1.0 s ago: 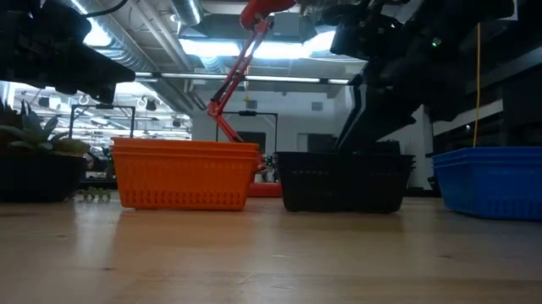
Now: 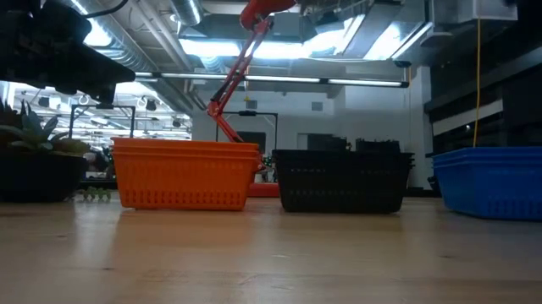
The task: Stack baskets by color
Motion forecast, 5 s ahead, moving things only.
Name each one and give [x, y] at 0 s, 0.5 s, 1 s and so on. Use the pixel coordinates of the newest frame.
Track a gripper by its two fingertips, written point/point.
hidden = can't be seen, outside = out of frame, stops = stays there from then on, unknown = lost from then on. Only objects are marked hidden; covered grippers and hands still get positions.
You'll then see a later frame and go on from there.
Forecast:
stack of blue baskets: [501, 182] [497, 182] [493, 182] [489, 182] [489, 182] [487, 182] stops

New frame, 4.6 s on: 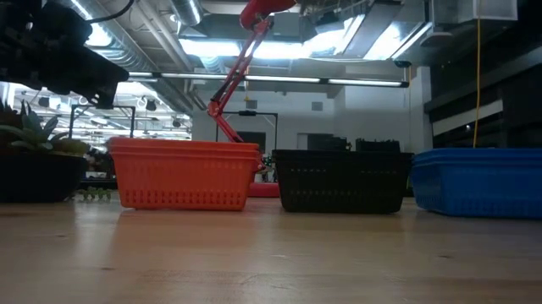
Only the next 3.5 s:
right gripper: outside outside [436, 78]/[458, 88] [450, 78]/[469, 88] [449, 81]/[468, 92] stops

